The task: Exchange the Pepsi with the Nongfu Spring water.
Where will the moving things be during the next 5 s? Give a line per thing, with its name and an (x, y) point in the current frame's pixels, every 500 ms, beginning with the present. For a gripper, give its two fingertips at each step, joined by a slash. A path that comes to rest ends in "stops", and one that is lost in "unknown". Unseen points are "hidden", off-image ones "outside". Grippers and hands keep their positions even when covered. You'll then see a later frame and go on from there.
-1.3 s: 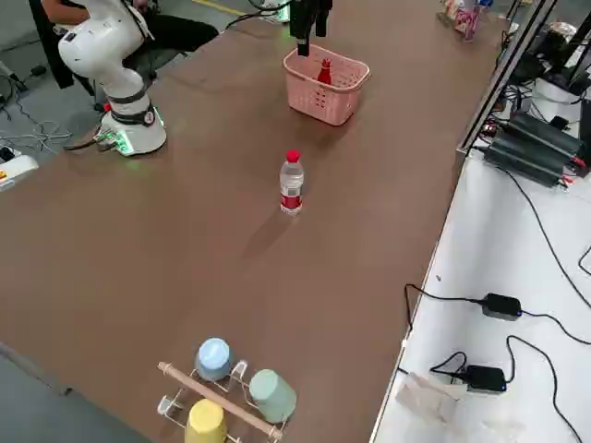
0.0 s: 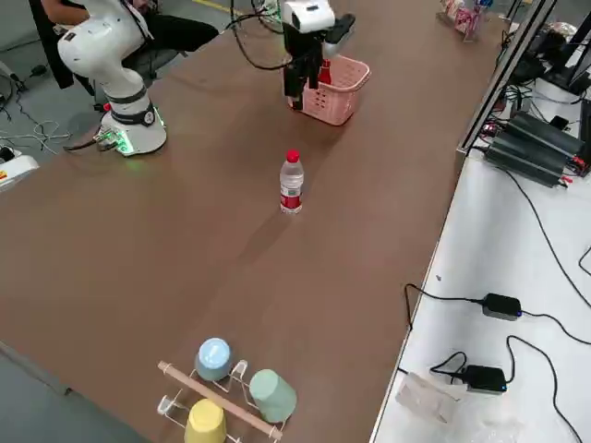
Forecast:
clear water bottle with red cap: (292, 183) (292, 183) (292, 183) (292, 183) (292, 183) (292, 183) (292, 183) (300, 165) (311, 135) (316, 100) (316, 61)
red cola bottle: (324, 82) (324, 82) (324, 82) (324, 82) (324, 82) (324, 82) (325, 81) (341, 60) (366, 25) (384, 14) (397, 18)
left gripper: (296, 109)/(314, 89) (292, 129)/(308, 109) (287, 149)/(302, 130) (282, 169)/(296, 150) (283, 169)/(296, 153) (285, 170)/(295, 156) (287, 169)/(295, 156) (295, 149)/(304, 137) (309, 117)/(318, 104) (315, 80)/(323, 68) (316, 41)/(323, 29)

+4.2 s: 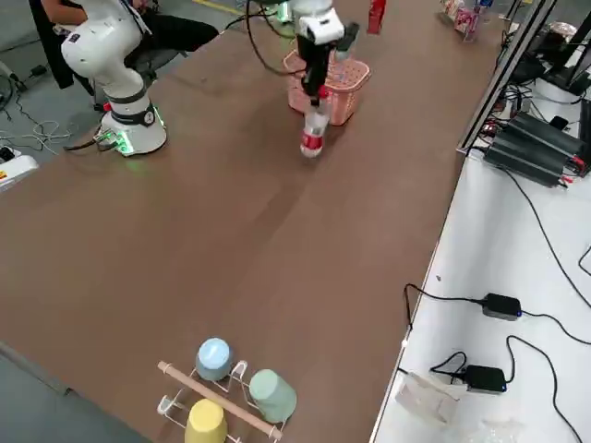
clear water bottle with red cap: (316, 124) (316, 84) (317, 45) (315, 47) (313, 59) (311, 72) (319, 70) hidden hidden (317, 72) (318, 71)
red cola bottle: (377, 11) (389, 16) (402, 20) (402, 26) (400, 31) (397, 37) stops
left gripper: (315, 104)/(323, 91) (315, 64)/(323, 52) (316, 25)/(322, 13) (317, 29)/(324, 18) (319, 44)/(326, 33) (321, 59)/(329, 49) (336, 40)/(348, 28) (321, 80)/(335, 63) (307, 105)/(323, 84) (295, 71)/(316, 50) (293, 63)/(314, 42)
right gripper: outside outside (408, 3)/(413, 0) (406, 7)/(411, 4) (404, 13)/(409, 9) (402, 18)/(406, 14) outside outside outside outside outside

